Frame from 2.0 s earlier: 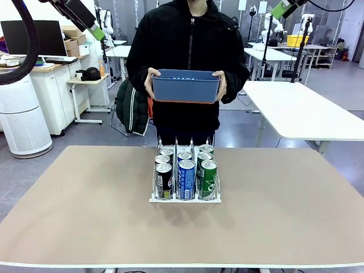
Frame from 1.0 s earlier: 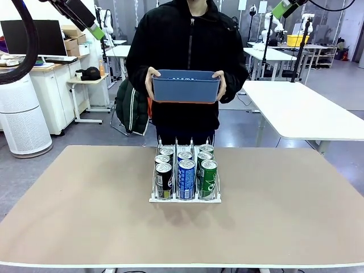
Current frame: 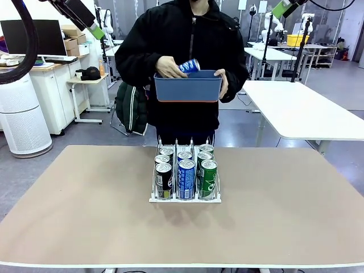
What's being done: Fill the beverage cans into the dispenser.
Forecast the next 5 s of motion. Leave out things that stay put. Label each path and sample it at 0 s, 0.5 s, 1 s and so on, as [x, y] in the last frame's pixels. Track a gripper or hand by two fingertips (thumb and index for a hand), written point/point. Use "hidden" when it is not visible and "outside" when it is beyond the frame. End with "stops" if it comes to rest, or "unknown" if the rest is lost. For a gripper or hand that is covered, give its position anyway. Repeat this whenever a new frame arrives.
blue beverage can: [184, 69] [161, 47] [125, 63] [128, 69] [128, 69] [128, 71] [128, 72] [126, 72] [124, 72] [122, 73] [121, 73]
hand on the left: [177, 68]/[187, 76] [156, 46]/[163, 54] [135, 59]/[125, 73] [137, 64]/[128, 79] [139, 64]/[128, 79] [139, 66]/[127, 81] [140, 67]/[127, 82] [138, 67]/[125, 82] [136, 67]/[123, 82] [135, 67]/[121, 82] [133, 67]/[119, 83]
hand on the right: [214, 75]/[221, 95] [213, 75]/[219, 96] [212, 77]/[218, 97] [215, 78]/[221, 99] [214, 80]/[219, 100] [214, 81]/[220, 102] stops
robot's left gripper: [100, 39]/[86, 30] [100, 39]/[86, 30] [100, 39]/[86, 30] [100, 39]/[86, 30] [100, 39]/[86, 30] [106, 43]/[92, 35] [110, 44]/[96, 35] [116, 50]/[102, 42] [120, 59]/[105, 52] [120, 67]/[107, 60] [122, 70]/[109, 64]

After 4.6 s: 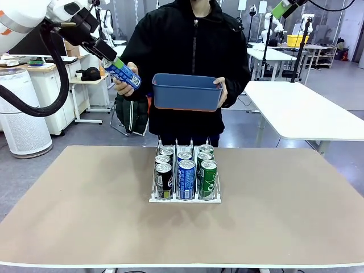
hand on the left: [134, 67]/[121, 82] [133, 67]/[119, 83] [132, 68]/[118, 83] [131, 68]/[117, 84] [130, 69]/[116, 85] [130, 69]/[116, 85] [130, 69]/[117, 85] [129, 69]/[115, 86] [127, 68]/[105, 88] [130, 72]/[120, 98] [150, 70]/[148, 96]
robot's left gripper: [121, 68]/[107, 61] [123, 71]/[109, 65] [123, 71]/[112, 67] [118, 74]/[115, 72] [119, 76]/[110, 72] stops

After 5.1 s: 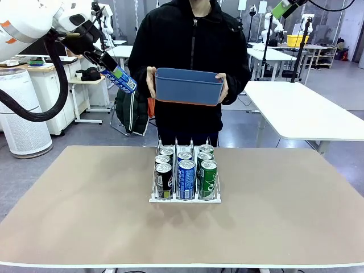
blue beverage can: [117, 77] [117, 79] [117, 81] [119, 91] [123, 107] [135, 129] [139, 131] [154, 141] [176, 155] [185, 177] [186, 180]
robot's left gripper: [119, 77]/[111, 72] [119, 77]/[111, 72] [119, 77]/[111, 73] [119, 86]/[111, 81] [124, 109]/[119, 100] [135, 132]/[132, 121] [136, 133]/[132, 122] [157, 144]/[152, 132] [178, 159]/[174, 145] [185, 180]/[183, 166] [187, 185]/[185, 170]

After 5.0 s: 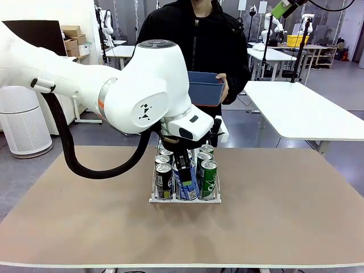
blue beverage can: [187, 179] [187, 177] [188, 175] [188, 173] [188, 172] stops
blue beverage can: [184, 169] hidden hidden hidden hidden hidden hidden hidden hidden [184, 162] [184, 162]
robot's left gripper: [187, 185]/[185, 170] [182, 186]/[179, 173] [182, 183]/[179, 169] [186, 184]/[182, 171] [187, 176]/[182, 163] [186, 179]/[181, 166] [189, 184]/[184, 172] [190, 185]/[183, 171] [188, 174]/[179, 157] [190, 162]/[179, 142] [191, 160]/[180, 140]

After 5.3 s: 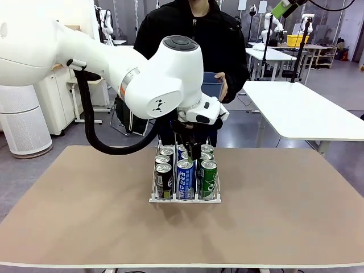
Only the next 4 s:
robot's left gripper: [191, 161]/[180, 141] [191, 161]/[180, 140] [190, 144]/[178, 126] [144, 92]/[134, 77] [121, 33]/[109, 19] [123, 33]/[111, 19] [114, 21]/[101, 13] [114, 11]/[100, 4] [116, 10]/[102, 3]

